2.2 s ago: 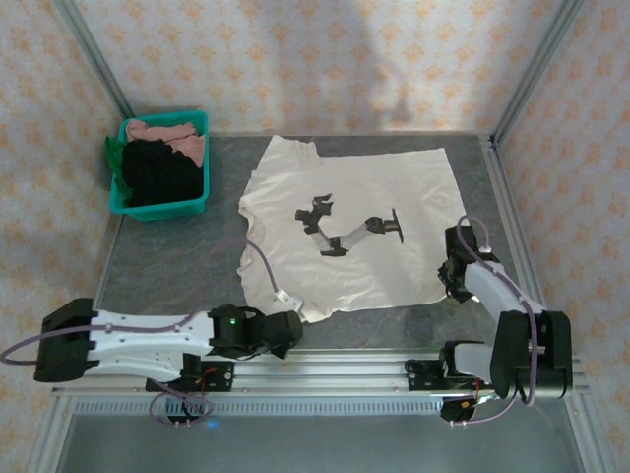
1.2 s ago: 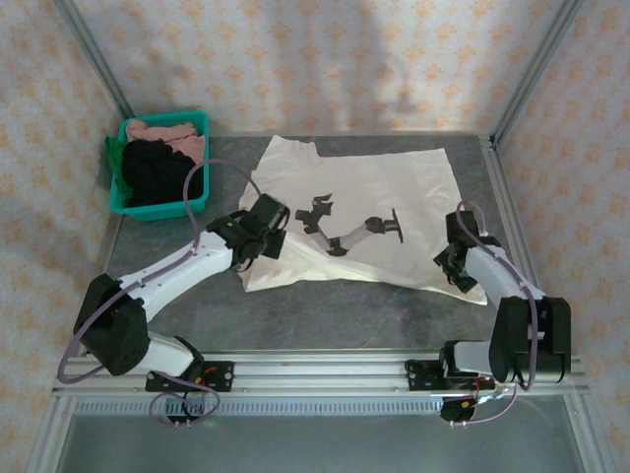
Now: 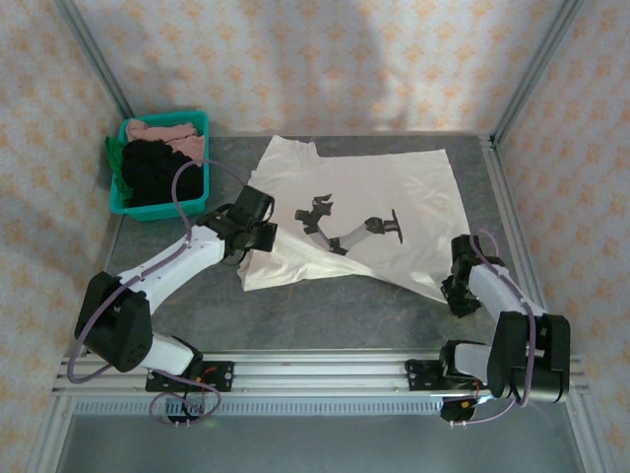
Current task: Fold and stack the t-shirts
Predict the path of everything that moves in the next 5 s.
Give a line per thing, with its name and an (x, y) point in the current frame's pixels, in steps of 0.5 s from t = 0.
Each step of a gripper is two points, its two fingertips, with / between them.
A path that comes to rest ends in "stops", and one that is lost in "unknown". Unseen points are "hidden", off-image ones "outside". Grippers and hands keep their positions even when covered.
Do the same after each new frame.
white t-shirt with robot arm print: (352, 218) (350, 214) (350, 212) (349, 211) (349, 211) (349, 211) (348, 211) (344, 212) (339, 214) stops
robot's left gripper: (263, 234)/(263, 234) (265, 235)/(265, 235) (269, 231)/(269, 231) (265, 222)/(267, 222) (231, 253)/(258, 251) (253, 276)/(256, 276) (243, 267)/(243, 267) (236, 267)/(236, 267) (212, 269)/(228, 266) (249, 213)/(267, 211) (272, 222)/(272, 222)
robot's right gripper: (454, 301)/(458, 309) (477, 274)/(477, 274) (468, 237)/(468, 237) (454, 228)/(457, 230) (452, 257)/(466, 269) (459, 262)/(470, 273) (468, 262)/(476, 273) (465, 252)/(474, 264) (468, 254)/(475, 266) (444, 225)/(454, 236) (439, 229)/(449, 240)

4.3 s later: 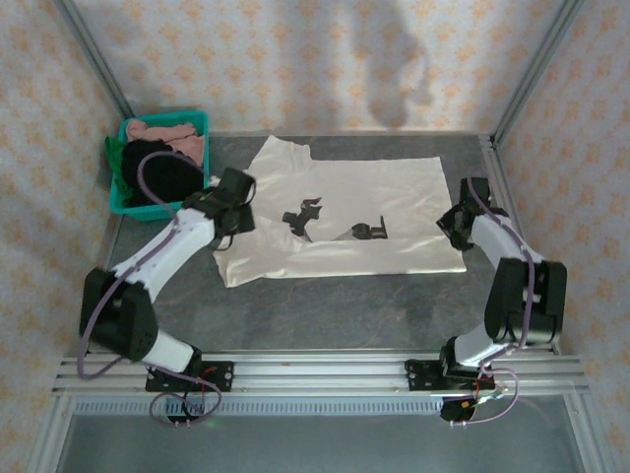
robot's left gripper: (224, 225)/(244, 221) (265, 224)/(273, 224) (272, 212)/(272, 212) (271, 220)/(271, 220) (245, 223)/(272, 220) (227, 254)/(245, 250) (219, 273)/(224, 272) (219, 273)/(223, 272) (218, 273)/(223, 272) (218, 273)/(221, 271) (208, 271)/(229, 264)
robot's right gripper: (447, 226)/(456, 238) (440, 229)/(450, 240) (439, 226)/(449, 237) (435, 224)/(445, 235) (412, 215)/(423, 226) (315, 211)/(325, 212) (300, 226)/(306, 226) (292, 231)/(300, 230) (291, 231)/(297, 230) (310, 223)/(310, 223) (310, 220)/(321, 220)

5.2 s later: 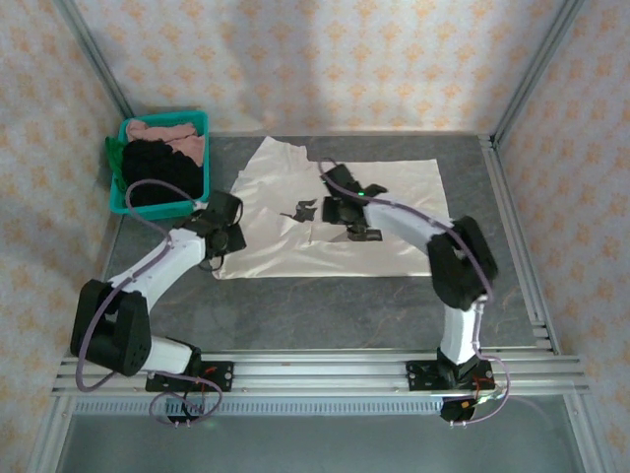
robot's left gripper: (212, 248)/(234, 241) (214, 269)/(234, 262) (199, 274)/(222, 264) (237, 179)/(262, 172) (241, 162)/(262, 156) (245, 166)/(261, 159) (261, 163)/(261, 163) (253, 152)/(253, 152) (256, 156)/(256, 156) (256, 156)/(256, 156) (245, 168)/(245, 168)
robot's right gripper: (330, 212)/(343, 213) (418, 247)/(426, 252) (431, 240)/(442, 249) (421, 175)/(441, 188) (422, 164)/(440, 172) (421, 167)/(434, 172) (425, 170)/(425, 170) (435, 153)/(438, 155) (422, 163)/(439, 169) (430, 166)/(431, 166) (440, 163)/(440, 163)

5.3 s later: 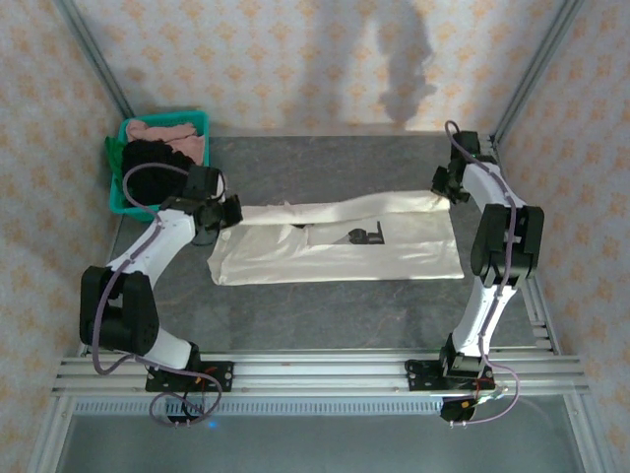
white t-shirt with robot arm print: (336, 240) (336, 242) (336, 242) (332, 245) (329, 246) (327, 247) (323, 248) stops
robot's left gripper: (237, 214)/(237, 214) (239, 236)/(239, 236) (237, 238)/(237, 238) (230, 244)/(230, 244) (228, 250)/(228, 250) (225, 250)/(225, 250) (219, 249)/(219, 249) (215, 241)/(233, 235) (227, 251)/(235, 249) (218, 241)/(236, 235) (218, 242)/(235, 237)
robot's right gripper: (441, 191)/(445, 192) (441, 206)/(454, 215) (444, 210)/(444, 210) (442, 240)/(448, 245) (437, 194)/(447, 205) (440, 217)/(440, 217) (444, 235)/(451, 241) (424, 215)/(432, 223) (424, 239)/(430, 243) (432, 232)/(439, 237) (426, 236)/(434, 242)

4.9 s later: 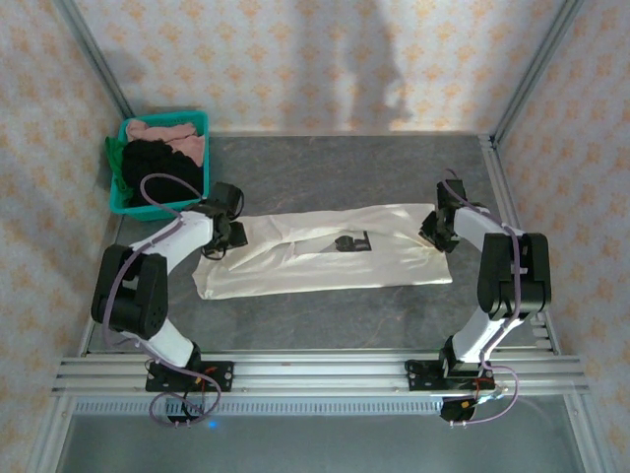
robot's left gripper: (216, 245)/(236, 240) (227, 240)/(232, 239) (225, 224)/(225, 224) (224, 223)/(224, 223) (224, 223)/(224, 223) (223, 213)/(223, 213) (217, 185)/(217, 185) (220, 247)/(220, 247) (222, 254)/(222, 254) (213, 260)/(225, 257) (244, 243)/(263, 240)
robot's right gripper: (427, 237)/(435, 243) (425, 237)/(433, 244) (423, 237)/(433, 245) (427, 242)/(437, 249) (431, 246)/(436, 249) (437, 237)/(437, 237) (448, 189)/(448, 189) (444, 233)/(444, 233) (445, 235)/(445, 235) (445, 237)/(451, 242) (416, 225)/(423, 229)

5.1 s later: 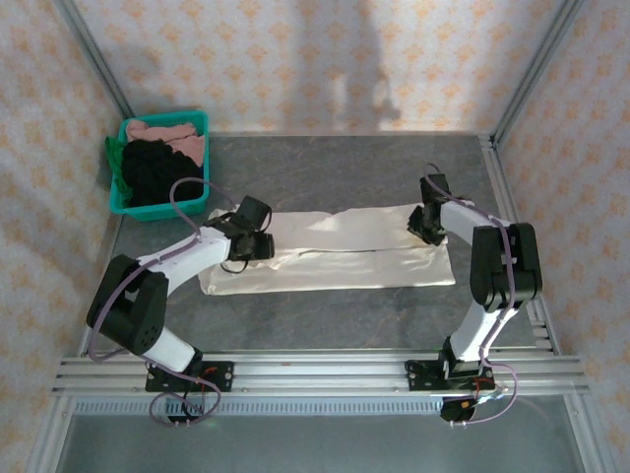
robot's left gripper: (247, 250)/(266, 248) (241, 250)/(250, 248) (230, 227)/(244, 222) (230, 222)/(243, 217) (229, 221)/(241, 217) (229, 221)/(241, 217) (229, 221)/(241, 217) (229, 221)/(241, 217) (245, 229)/(262, 226) (247, 280)/(258, 279) (241, 262)/(263, 260)
robot's right gripper: (416, 230)/(422, 235) (365, 216)/(381, 218) (267, 265)/(281, 255) (273, 266)/(284, 255) (281, 253)/(283, 250) (285, 272)/(295, 259) (291, 262)/(294, 259) (300, 274)/(306, 265) (339, 226)/(353, 223) (371, 234)/(388, 235) (383, 237)/(401, 241)

